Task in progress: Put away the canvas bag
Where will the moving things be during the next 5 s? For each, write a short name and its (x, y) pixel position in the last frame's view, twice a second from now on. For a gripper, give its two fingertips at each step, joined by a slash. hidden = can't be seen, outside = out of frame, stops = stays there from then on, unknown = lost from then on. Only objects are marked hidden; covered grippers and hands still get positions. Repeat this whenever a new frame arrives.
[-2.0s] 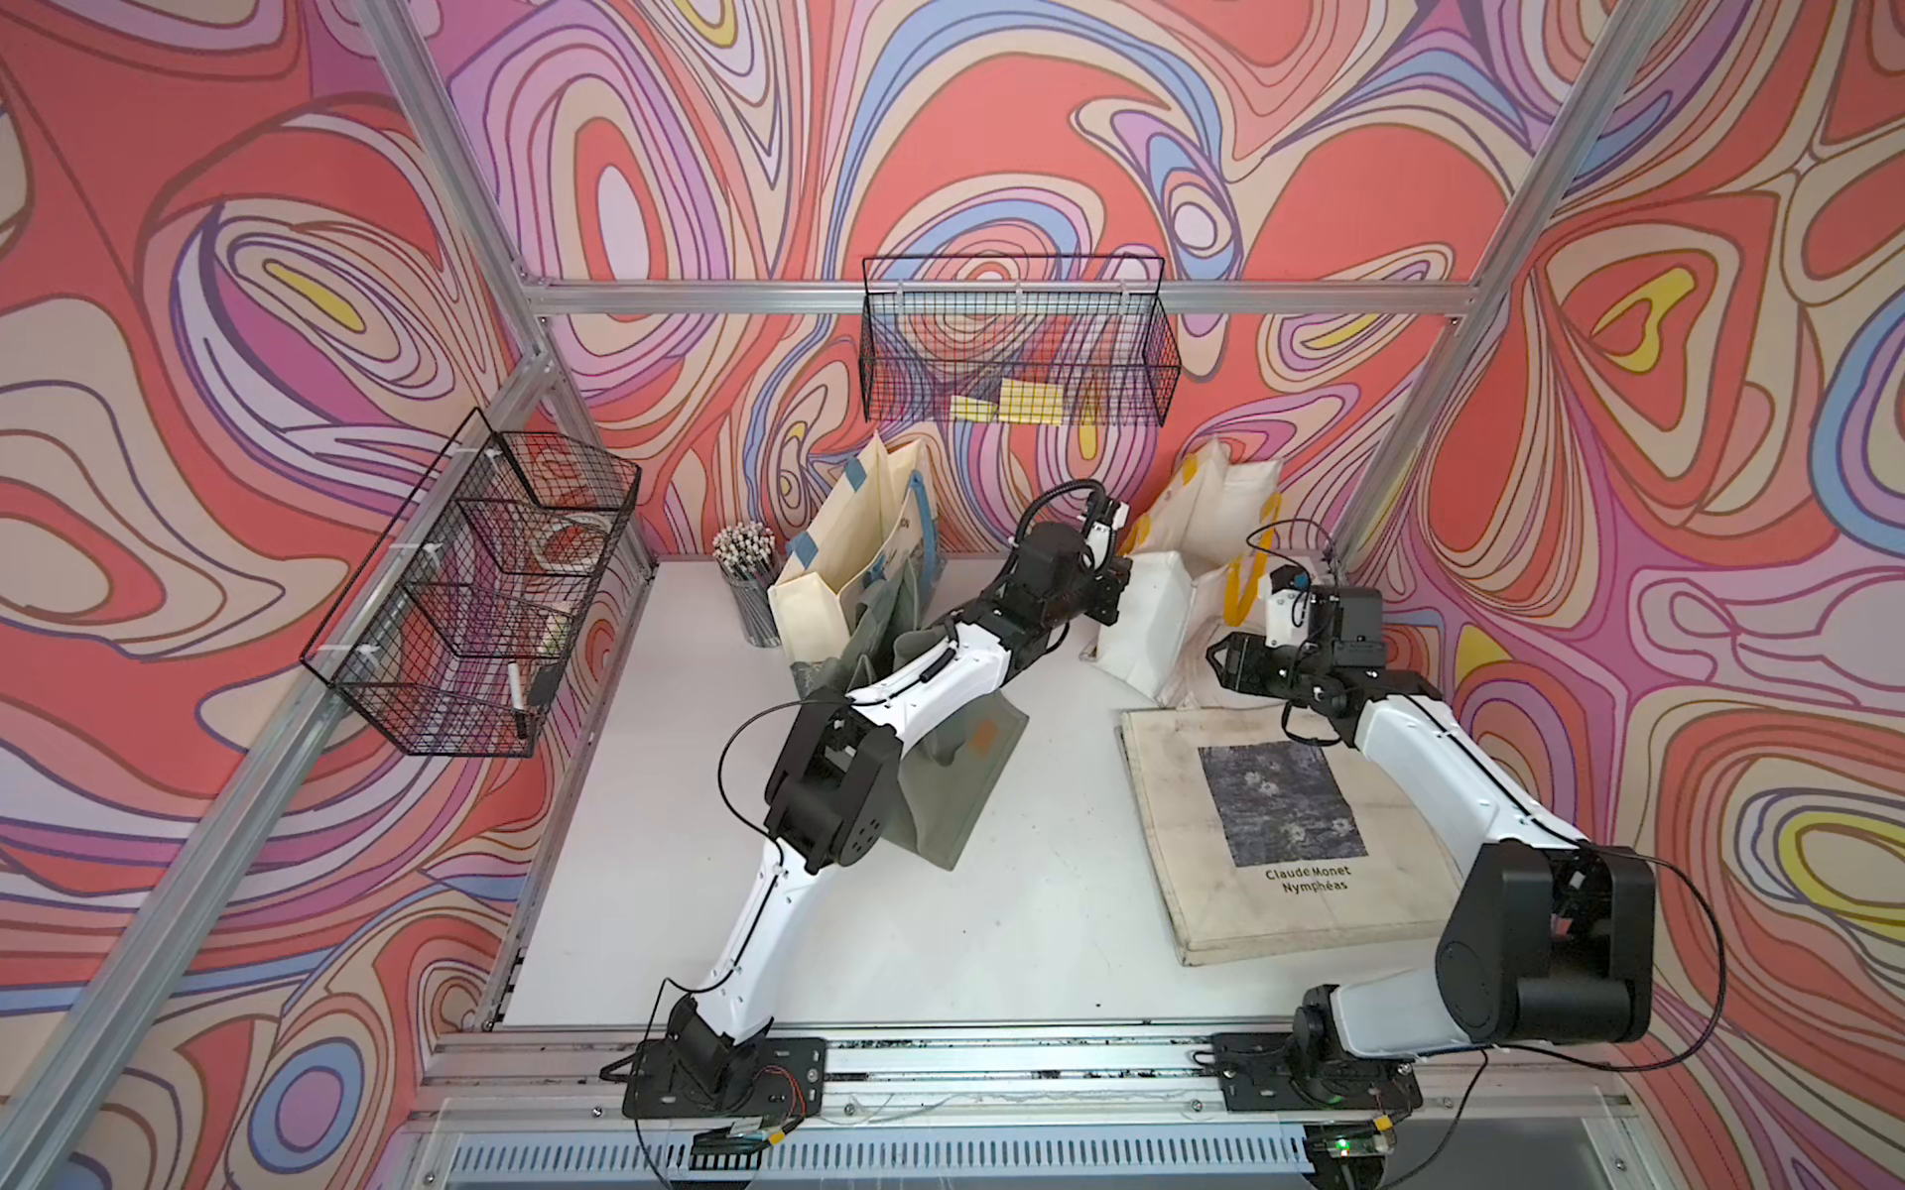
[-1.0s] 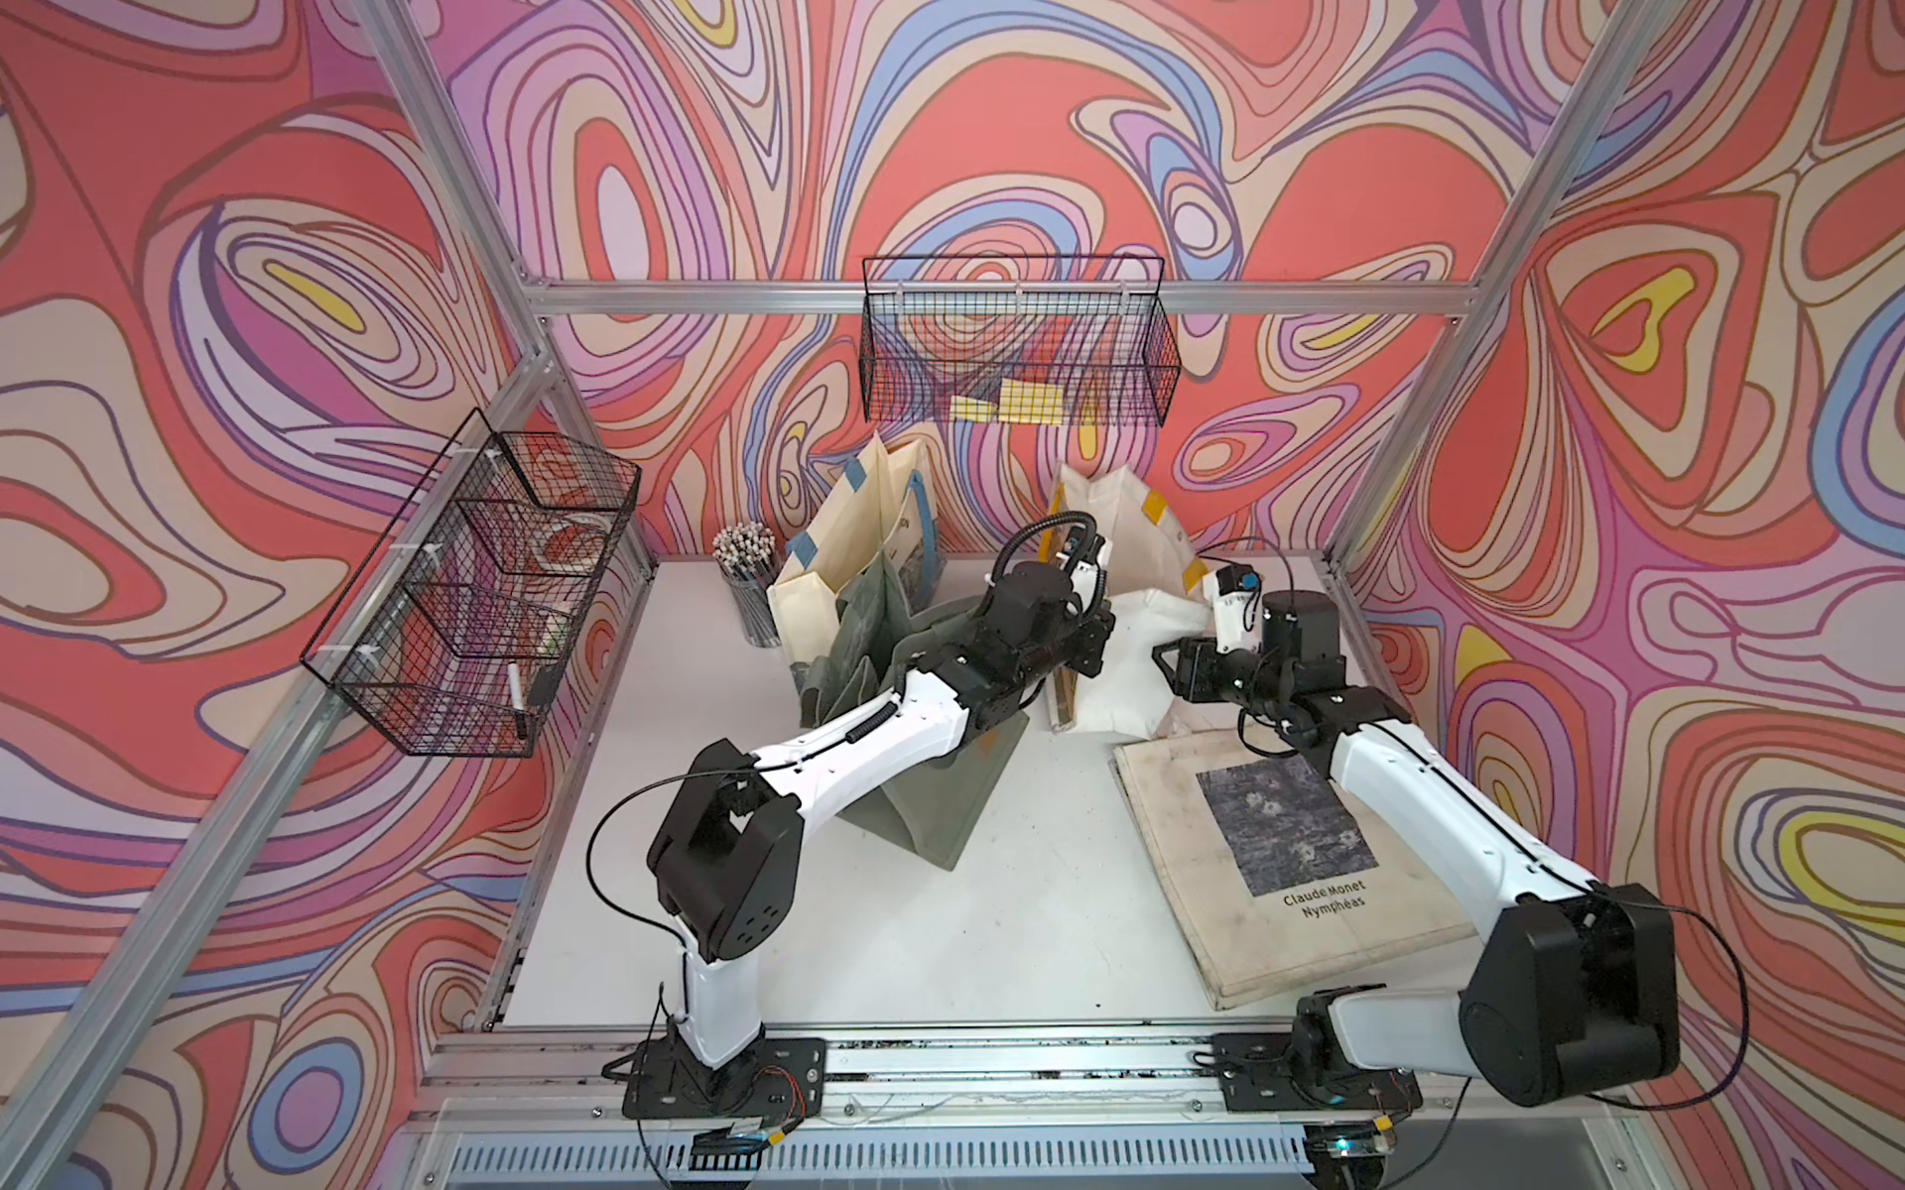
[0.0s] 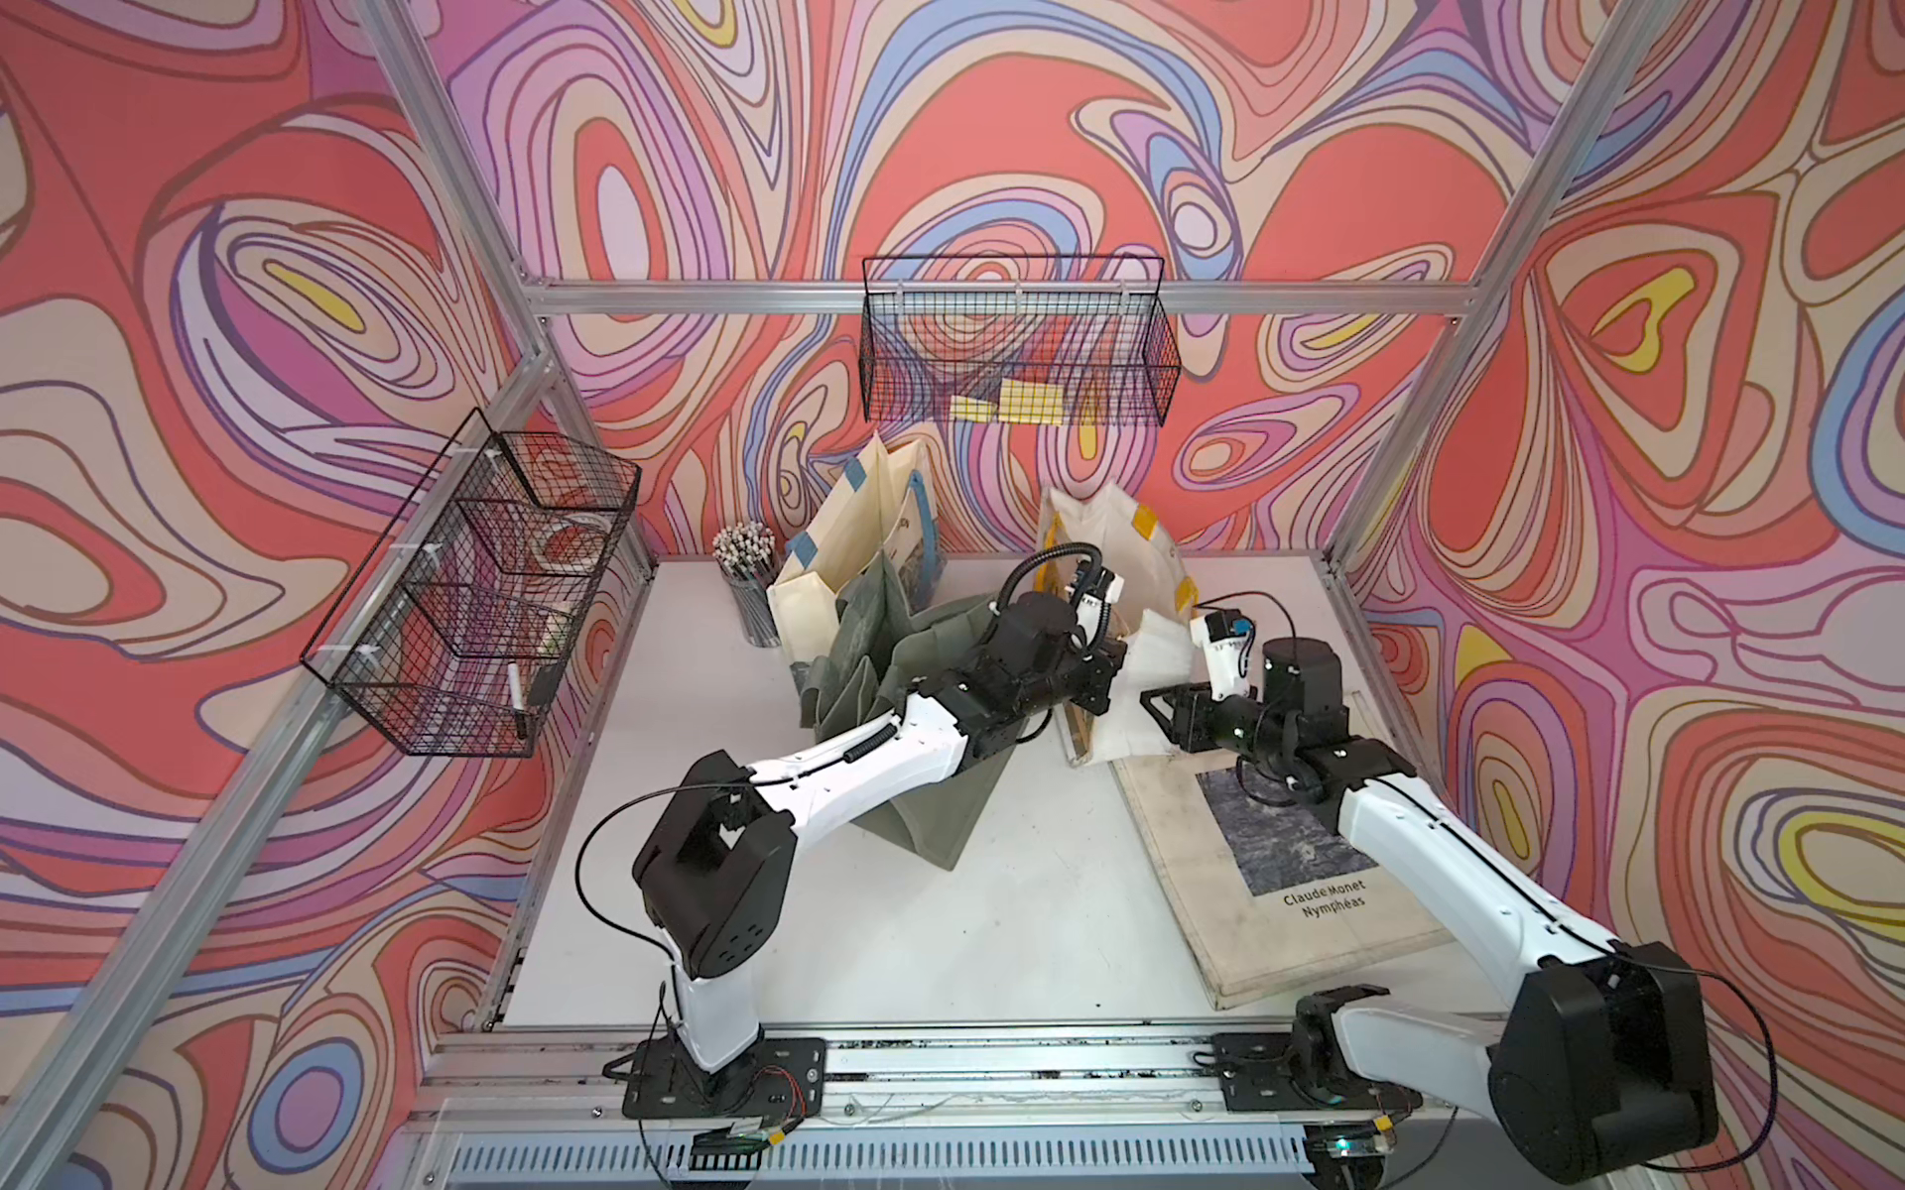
white canvas bag with yellow handles: (1125, 625) (1128, 625) (1131, 625) (1131, 627) (1123, 628) (1122, 628) (1122, 631) (1116, 637) (1110, 637) (1098, 638) (1083, 640)
robot's right gripper: (1141, 697)/(1164, 694) (1119, 714)/(1151, 706) (1110, 694)/(1147, 685) (1147, 705)/(1213, 692) (1149, 724)/(1208, 704) (1120, 718)/(1170, 688) (1129, 702)/(1191, 681) (1173, 698)/(1239, 682) (1148, 698)/(1194, 677) (1145, 688)/(1153, 683) (1119, 694)/(1125, 690)

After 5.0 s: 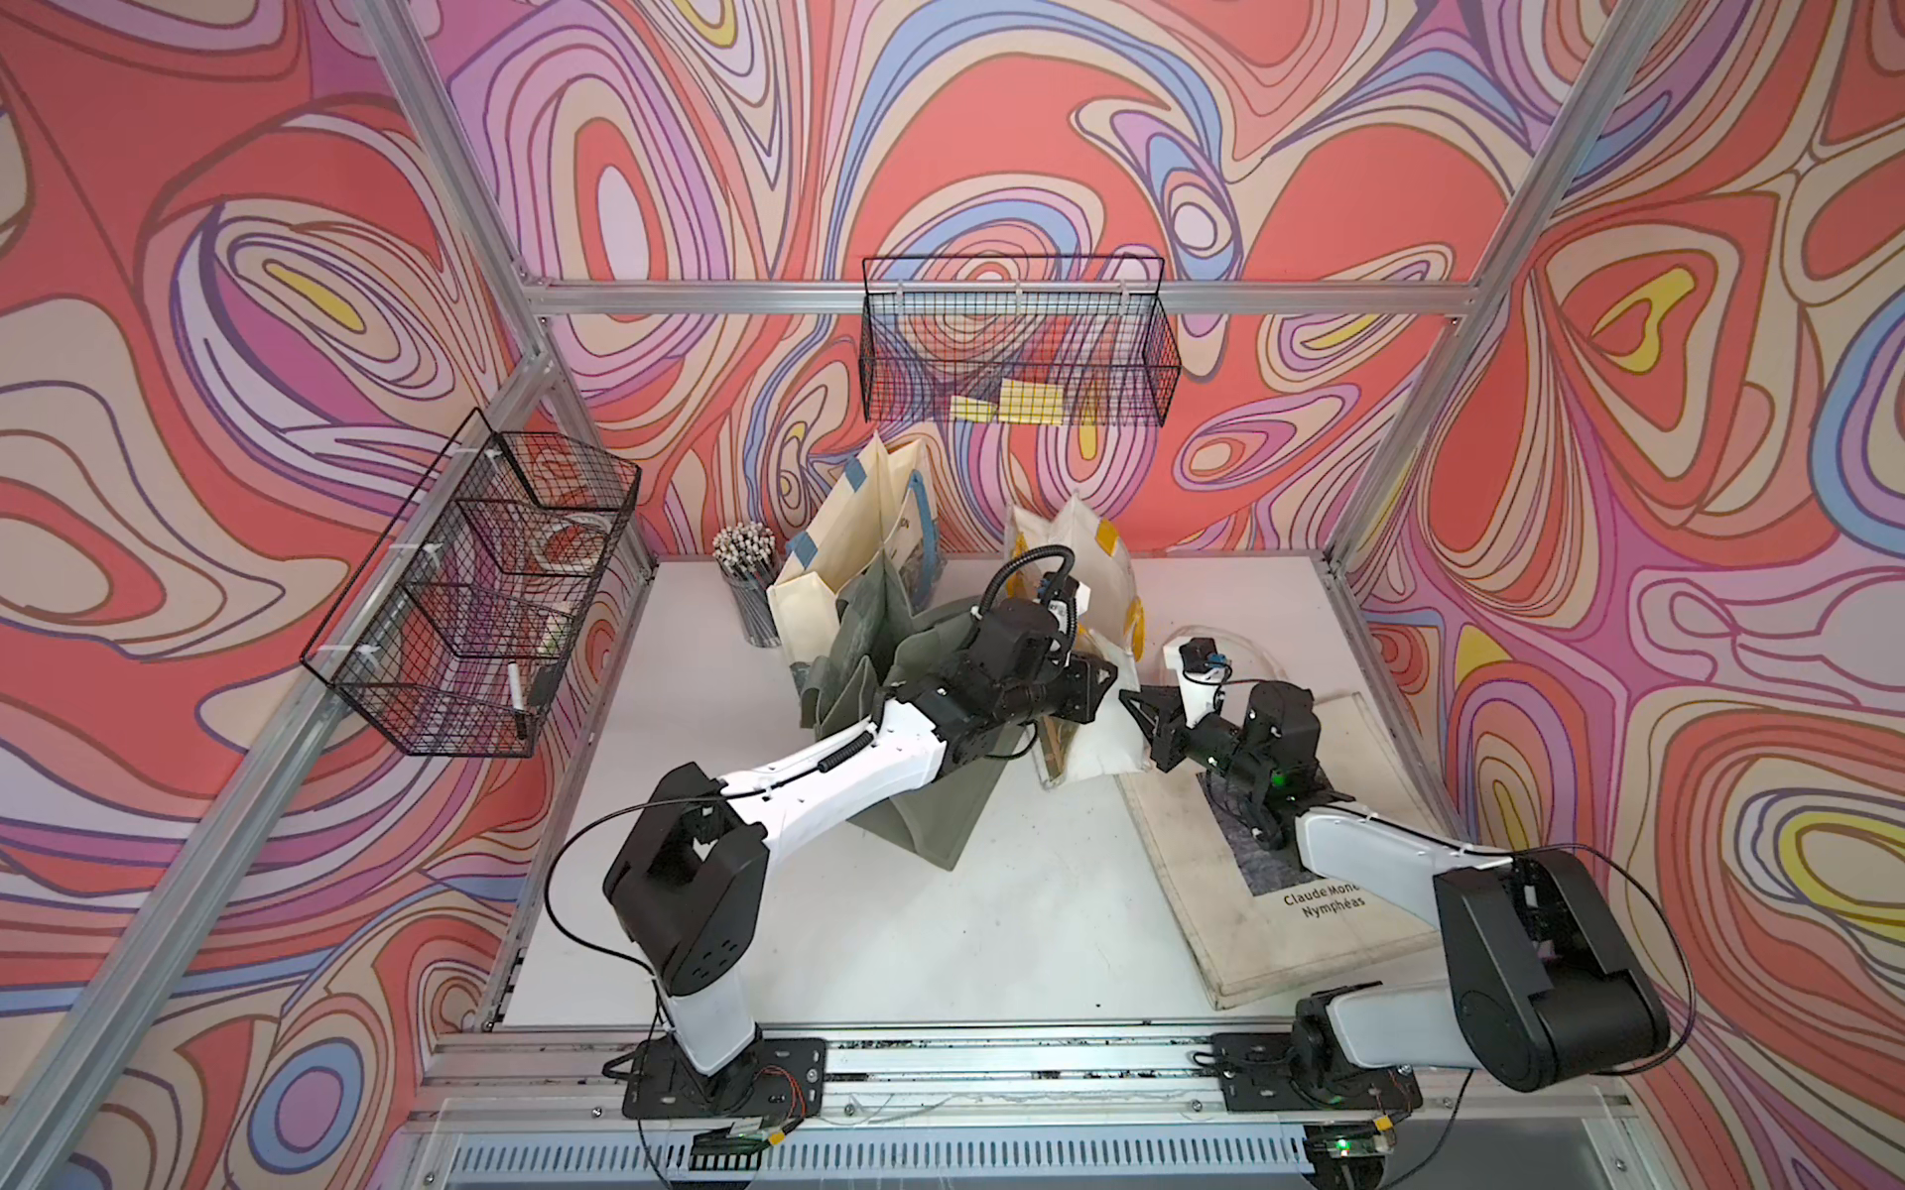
white canvas bag with yellow handles: (1083, 640) (1075, 640) (1072, 640) (1074, 640) (1077, 642) (1094, 646) (1112, 648) (1121, 646) (1117, 634) (1118, 617) (1145, 600)
robot's left gripper: (1098, 668)/(1115, 671) (1087, 675)/(1116, 674) (1090, 674)/(1121, 672) (1091, 658)/(1126, 656) (1106, 661)/(1110, 661) (1126, 633)/(1129, 633) (1134, 627)/(1138, 627) (1153, 605)/(1157, 605) (1149, 591)/(1152, 591) (1155, 565)/(1159, 565) (1117, 548)/(1180, 546)
robot's right gripper: (1119, 694)/(1125, 690) (1105, 698)/(1112, 693) (1103, 699)/(1109, 695) (1103, 700)/(1109, 696) (1107, 705)/(1115, 701) (1115, 698)/(1154, 682) (1132, 681)/(1190, 657) (1109, 671)/(1175, 648) (1136, 686)/(1164, 677) (1145, 705)/(1150, 703) (1184, 690)/(1190, 689)

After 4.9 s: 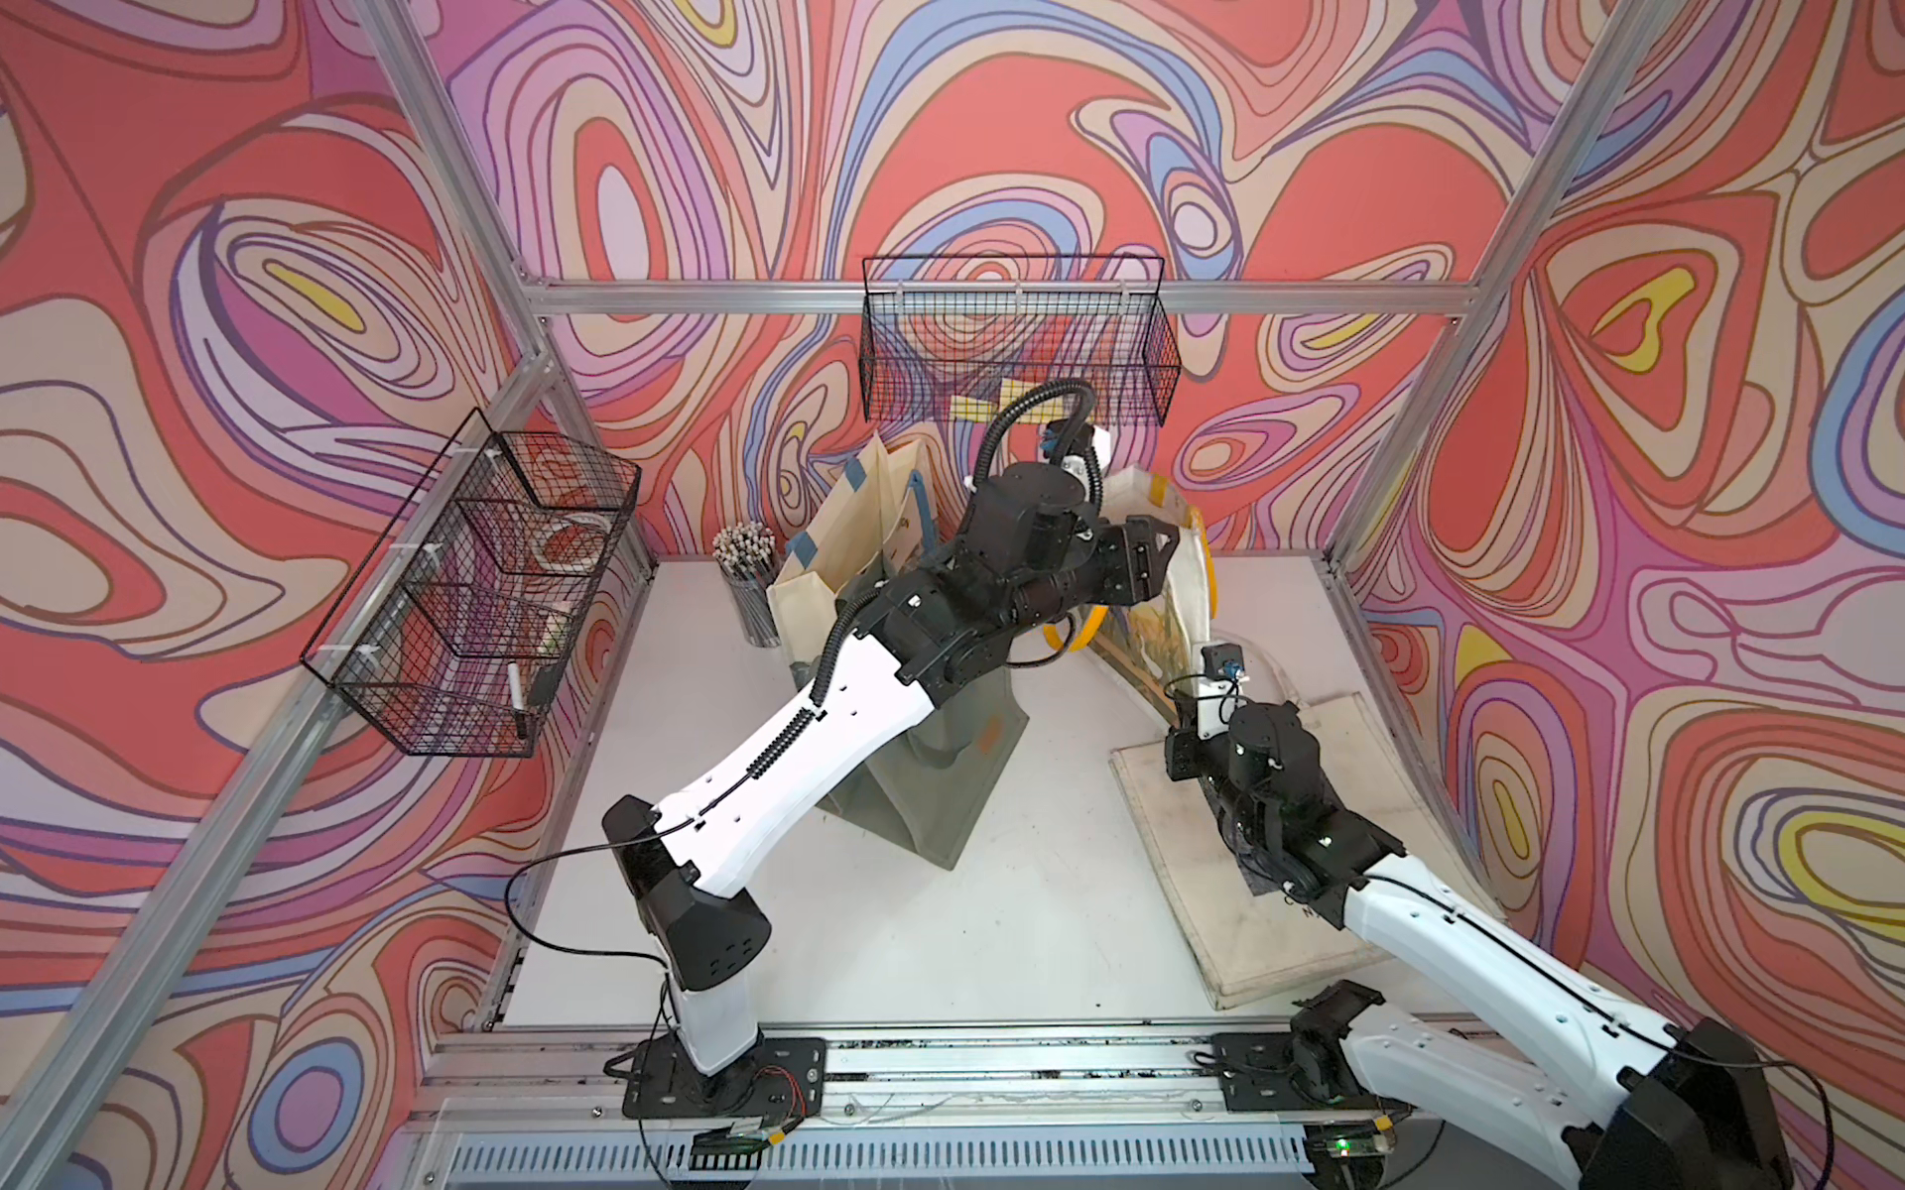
white canvas bag with yellow handles: (1143, 601) (1154, 597) (1150, 595) (1134, 595) (1138, 612) (1156, 653) (1156, 705) (1150, 769) (1169, 784) stops
robot's left gripper: (1122, 537)/(1178, 536) (1118, 601)/(1194, 596) (1140, 606)/(1226, 600) (1160, 588)/(1194, 585) (1170, 582)/(1174, 583) (1160, 620)/(1164, 622) (1106, 674)/(1108, 678) (1089, 692)/(1090, 697) (1100, 697)/(1101, 702) (1112, 700)/(1113, 705) (1123, 690)/(1127, 737)
robot's right gripper: (1177, 694)/(1182, 693) (1192, 687)/(1198, 687) (1179, 684)/(1184, 683) (1164, 691)/(1170, 690) (1128, 711)/(1173, 693) (1210, 713)/(1291, 688) (1190, 704)/(1269, 652) (1155, 764)/(1210, 686) (1186, 766)/(1250, 685) (1193, 781)/(1238, 719) (1200, 766)/(1203, 762)

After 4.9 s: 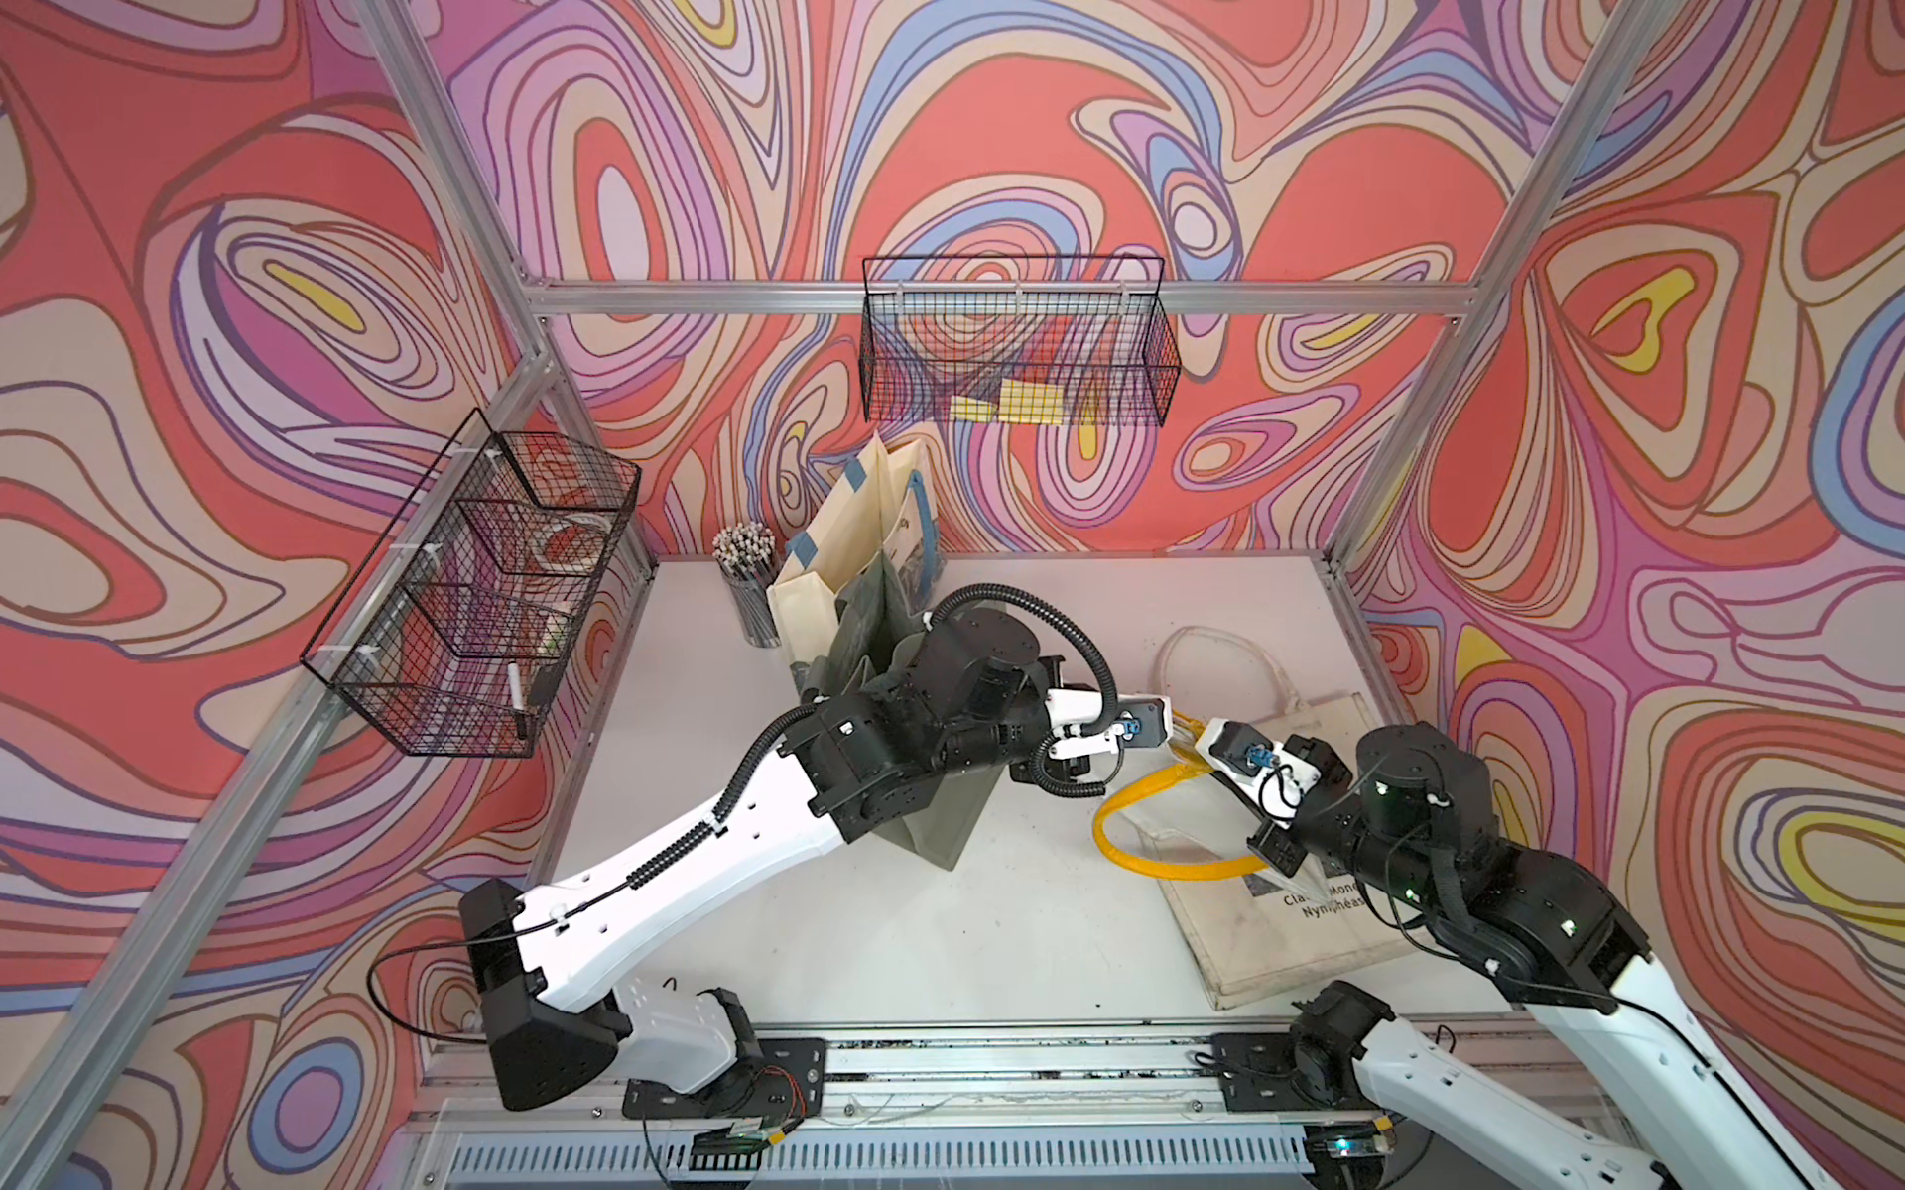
robot's left gripper: (1117, 701)/(1118, 713) (1137, 701)/(1137, 777) (1138, 678)/(1138, 754) (1124, 716)/(1124, 727) (1122, 709)/(1123, 716) (1101, 687)/(1102, 694) (1102, 685)/(1103, 692) (1143, 687)/(1143, 754) (1160, 696)/(1162, 766) (1153, 715)/(1154, 732) (1116, 678)/(1117, 691)
robot's right gripper: (1207, 766)/(1210, 762) (1185, 753)/(1187, 750) (1185, 756)/(1187, 752) (1190, 738)/(1192, 734) (1178, 763)/(1200, 725) (1184, 791)/(1213, 744) (1216, 774)/(1221, 768) (1226, 783)/(1230, 777) (1228, 779)/(1231, 774) (1229, 770)/(1233, 765) (1212, 773)/(1253, 725)

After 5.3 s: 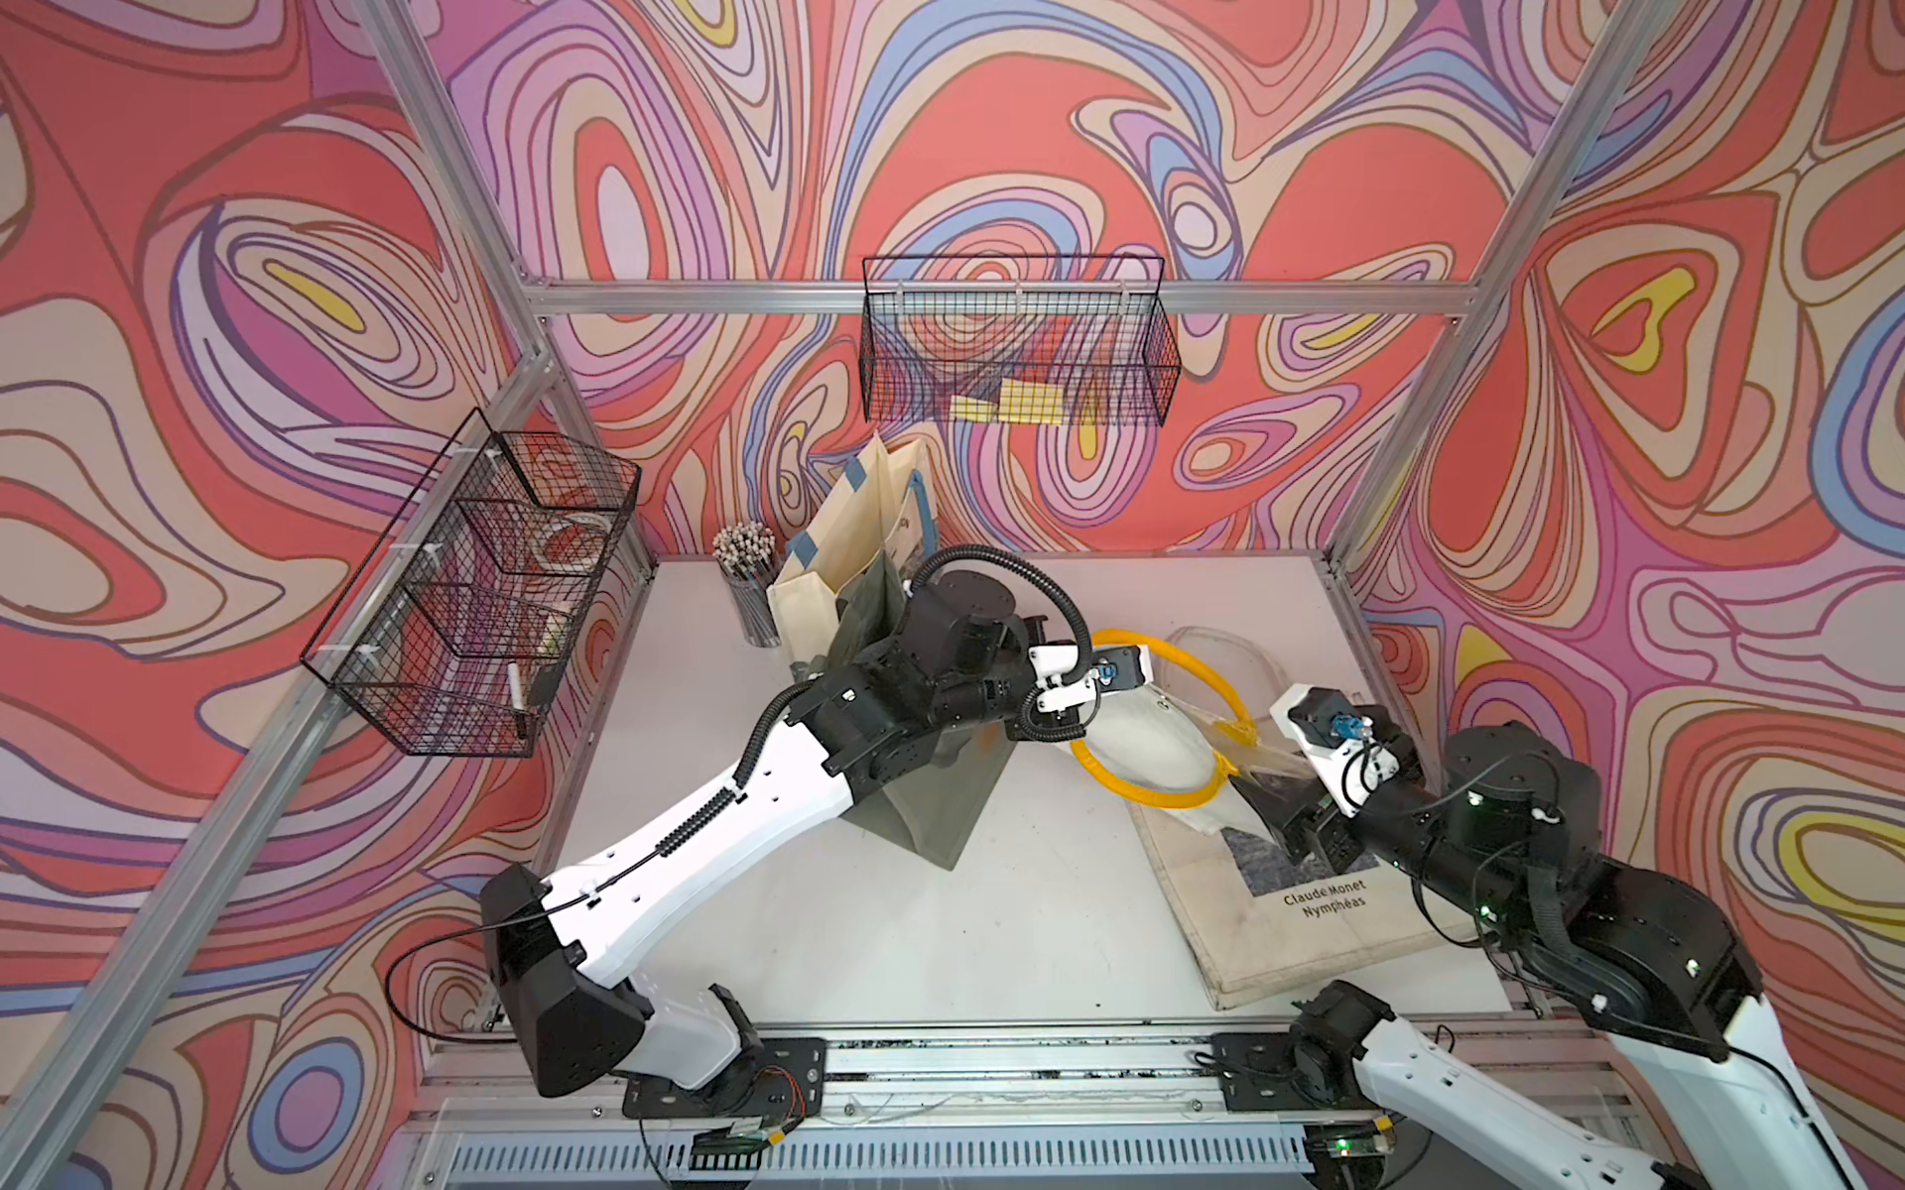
white canvas bag with yellow handles: (1167, 741) (1182, 726) (1185, 705) (1192, 709) (1197, 716) (1186, 728) (1173, 744) (1160, 768) (1148, 780) (1136, 784) (1126, 786)
robot's left gripper: (1104, 658)/(1107, 670) (1109, 638)/(1111, 651) (1110, 613)/(1112, 626) (1117, 612)/(1119, 626) (1123, 621)/(1125, 635) (1115, 613)/(1117, 627) (1156, 662)/(1160, 737) (1205, 710)/(1212, 790) (1220, 698)/(1230, 745) (1219, 719)/(1220, 724) (1165, 701)/(1167, 713)
robot's right gripper: (1232, 777)/(1297, 713) (1267, 809)/(1346, 736) (1299, 822)/(1380, 747) (1273, 842)/(1340, 761) (1268, 797)/(1350, 723) (1275, 762)/(1278, 760) (1272, 761)/(1276, 757) (1252, 758)/(1256, 754) (1250, 752)/(1254, 748) (1244, 744)/(1248, 740) (1223, 774)/(1278, 726)

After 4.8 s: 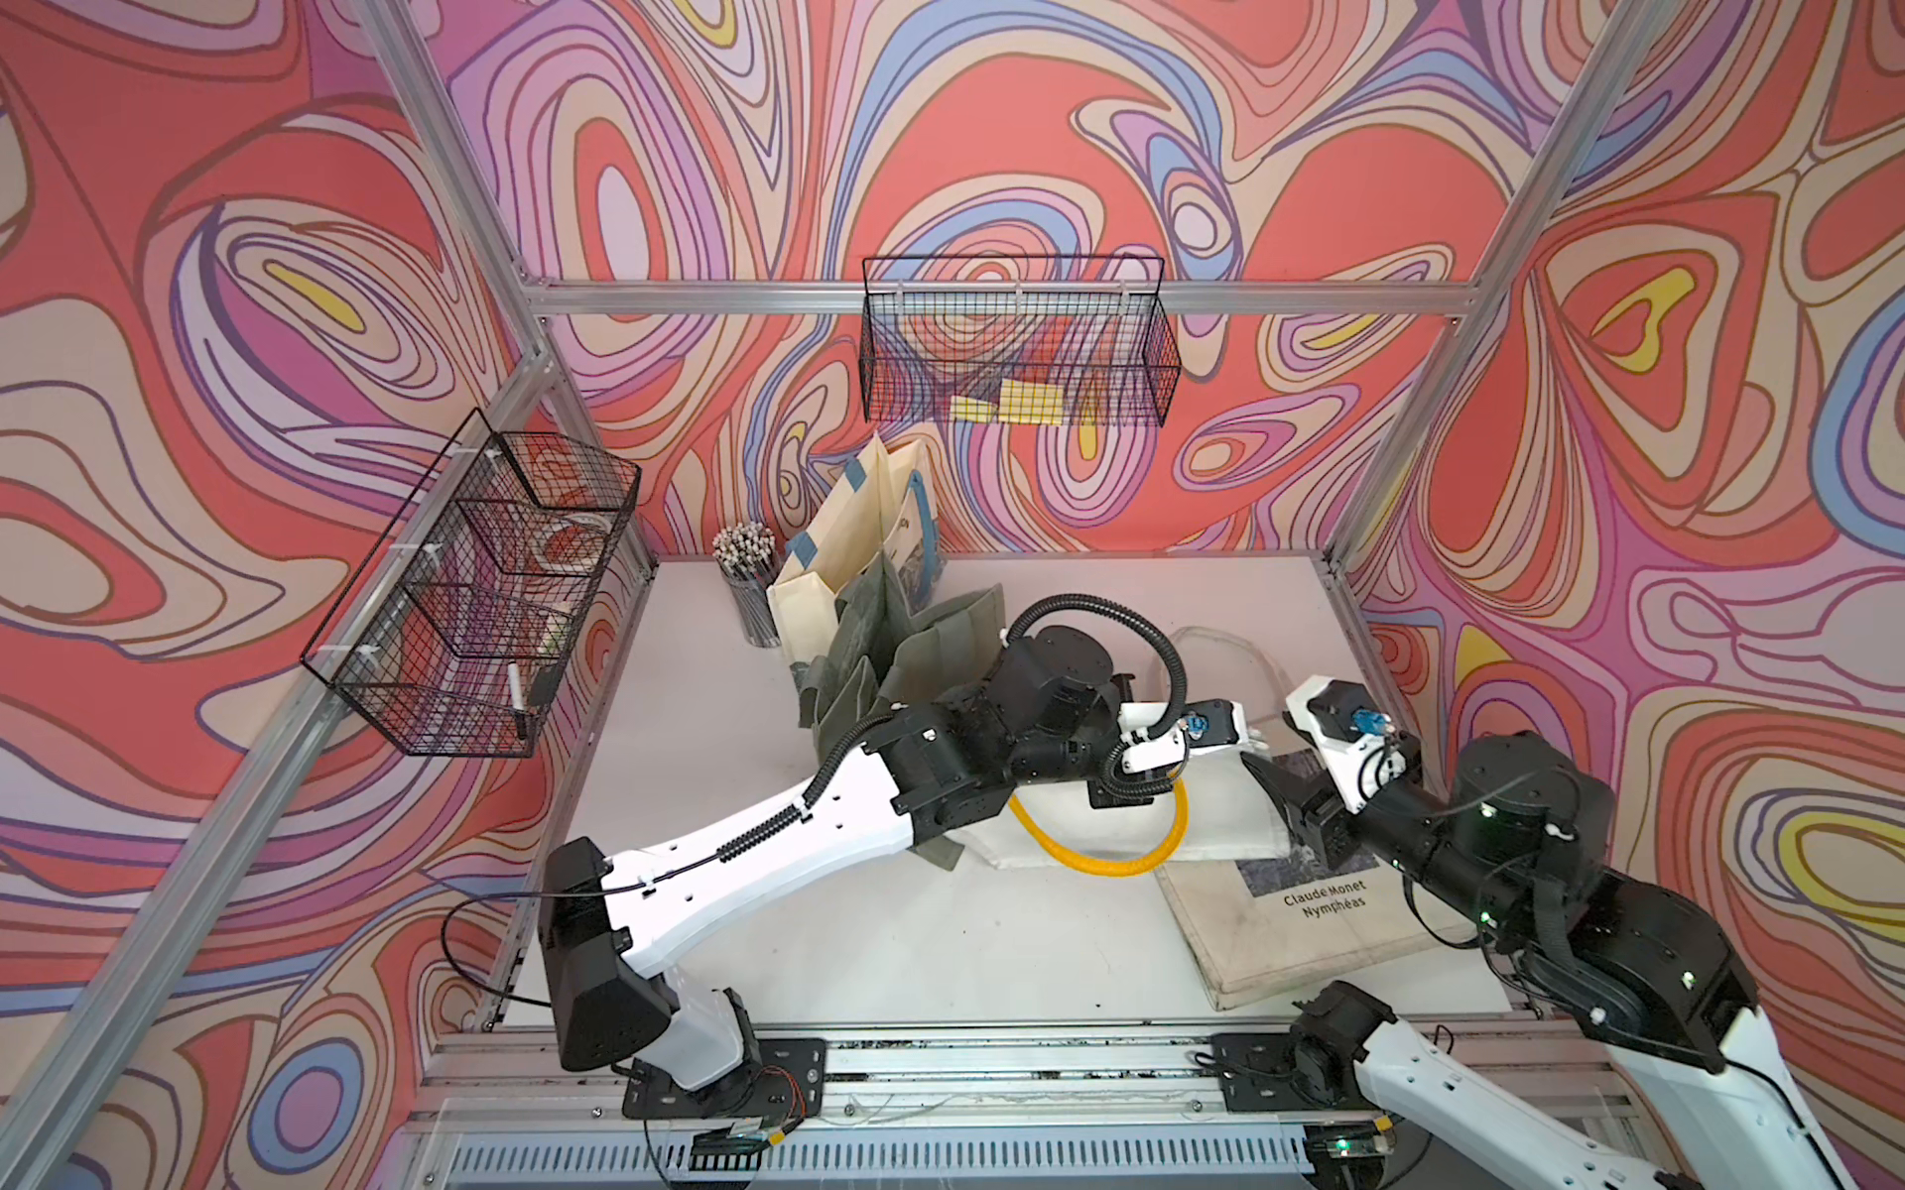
white canvas bag with yellow handles: (1125, 794) (1128, 774) (1127, 762) (1109, 776) (1098, 763) (1110, 744) (1130, 738) (1140, 724) (1150, 704) (1170, 694) (1174, 687)
robot's left gripper: (1197, 730)/(1199, 741) (1176, 686)/(1177, 699) (1168, 694)/(1166, 707) (1159, 709)/(1157, 722) (1153, 682)/(1151, 695) (1155, 651)/(1156, 664) (1122, 558)/(1153, 609) (1101, 579)/(1139, 626) (1066, 650)/(1111, 686) (1039, 689)/(1091, 710) (1037, 710)/(1094, 716)
robot's right gripper: (1240, 754)/(1284, 718) (1215, 786)/(1283, 726) (1258, 776)/(1344, 710) (1220, 792)/(1285, 717) (1228, 824)/(1261, 784) (1244, 806)/(1249, 800) (1252, 824)/(1257, 819) (1238, 782)/(1243, 778) (1262, 757)/(1268, 755) (1291, 756)/(1297, 755) (1295, 745)/(1302, 744)

